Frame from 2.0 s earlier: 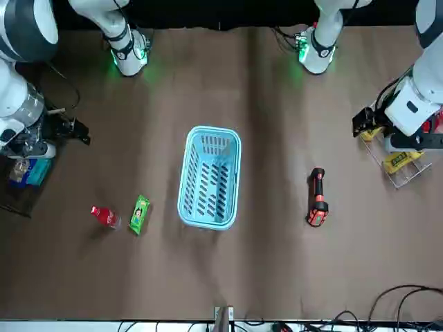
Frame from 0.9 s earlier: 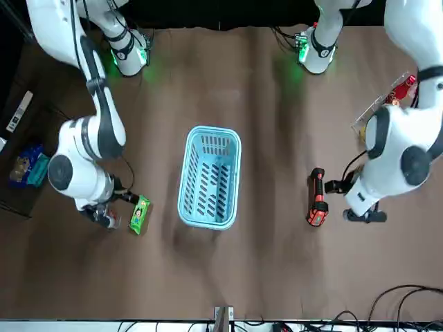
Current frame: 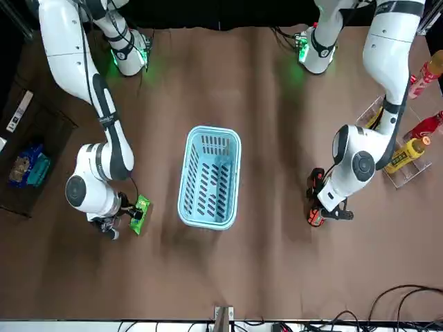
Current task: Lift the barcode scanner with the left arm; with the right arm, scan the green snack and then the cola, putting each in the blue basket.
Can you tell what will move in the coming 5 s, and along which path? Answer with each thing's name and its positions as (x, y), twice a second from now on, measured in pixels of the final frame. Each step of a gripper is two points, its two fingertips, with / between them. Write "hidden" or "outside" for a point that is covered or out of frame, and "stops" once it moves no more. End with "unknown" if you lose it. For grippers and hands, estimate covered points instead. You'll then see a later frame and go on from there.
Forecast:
red and black barcode scanner: (318, 199) (318, 199) (318, 199) (323, 196) (328, 193) (329, 178) (306, 153) (276, 131) (254, 124) (236, 117) (230, 111)
green snack packet: (139, 214) (139, 214) (139, 214) (139, 215) (138, 216) (140, 217) (139, 205) (149, 187) (181, 167) (202, 154) (202, 154)
left gripper: (140, 219)/(143, 210) (141, 217)/(144, 209) (141, 216)/(143, 211) (142, 217)/(145, 212) (144, 218)/(147, 213) (147, 216)/(149, 211) (148, 201)/(149, 194) (157, 178)/(158, 171) (187, 155)/(188, 148) (207, 140)/(208, 132) (208, 140)/(208, 132)
right gripper: (309, 199)/(309, 188) (311, 196)/(311, 188) (311, 195)/(311, 189) (317, 193)/(317, 186) (322, 191)/(322, 183) (323, 179)/(323, 170) (300, 156)/(300, 146) (270, 136)/(271, 126) (248, 129)/(249, 120) (230, 122)/(231, 113) (223, 117)/(225, 107)

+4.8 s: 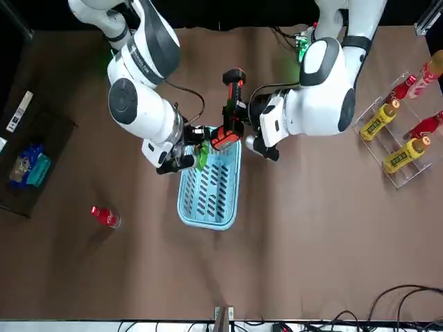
red and black barcode scanner: (230, 112) (230, 111) (255, 135) (280, 147) (305, 158) (305, 157) (303, 157) (302, 158) stops
green snack packet: (202, 154) (202, 155) (198, 159) (200, 181) (201, 203) stops
red cola bottle: (107, 217) (107, 217) (107, 217) (107, 217) (107, 217) (107, 217) (107, 217) (107, 217) (107, 217) (107, 217) (118, 205)
left gripper: (208, 140)/(208, 132) (207, 140)/(208, 132) (204, 143)/(204, 136) (197, 159)/(197, 148) (190, 174)/(190, 161) (125, 202)/(125, 191) (100, 217)/(103, 206) (100, 220)/(103, 210) (101, 218)/(103, 210) (99, 217)/(101, 210) (110, 204)/(112, 195)
right gripper: (224, 118)/(226, 108) (224, 117)/(225, 107) (248, 139)/(250, 129) (273, 147)/(274, 137) (298, 156)/(298, 145) (297, 155)/(297, 145) (295, 156)/(295, 145) (293, 157)/(293, 146) stops

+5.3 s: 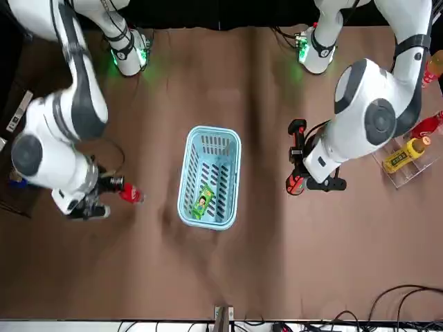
red and black barcode scanner: (297, 158) (285, 147) (273, 124) (264, 110) (259, 111) (249, 116) (246, 119) (236, 126) (234, 129) (248, 138) (276, 157)
red cola bottle: (129, 192) (153, 164) (179, 147) (178, 148) (193, 144) (198, 144) (199, 144) (200, 142) (199, 142) (198, 148) (198, 154)
left gripper: (122, 190)/(124, 180) (138, 160)/(143, 149) (164, 142)/(170, 132) (162, 143)/(169, 131) (177, 138)/(184, 126) (182, 138)/(190, 126) (184, 139)/(192, 126) (186, 138)/(193, 125) (185, 138)/(193, 125) (186, 145)/(193, 134) (192, 155)/(200, 147)
right gripper: (290, 158)/(291, 149) (279, 151)/(279, 142) (267, 130)/(267, 122) (258, 116)/(260, 107) (252, 118)/(255, 109) (243, 120)/(246, 112) (240, 123)/(244, 114) (231, 129)/(234, 120) (229, 132)/(232, 123) (243, 141)/(246, 132) (270, 161)/(272, 152)

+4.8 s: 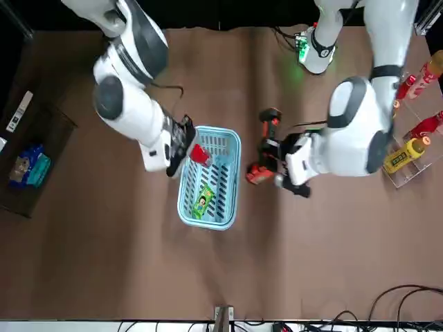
red and black barcode scanner: (265, 148) (292, 172) (315, 192) stops
red cola bottle: (198, 154) hidden hidden hidden hidden (212, 169) stops
left gripper: (188, 154)/(195, 144) (198, 157)/(206, 151) (208, 161)/(216, 158) (208, 163)/(217, 160) (206, 162)/(221, 160) (205, 159)/(220, 156) (175, 169)/(184, 160) (134, 179)/(135, 163) (105, 164)/(105, 148) (79, 151)/(79, 135) (85, 133)/(84, 116)
right gripper: (260, 151)/(262, 142) (286, 175)/(287, 167) (308, 196)/(308, 188) (306, 195)/(307, 188) (305, 198)/(306, 185) (311, 204)/(311, 191) (322, 200)/(321, 187) (336, 186)/(335, 172) (350, 149)/(349, 134) (356, 120)/(356, 102) (356, 120)/(356, 102)

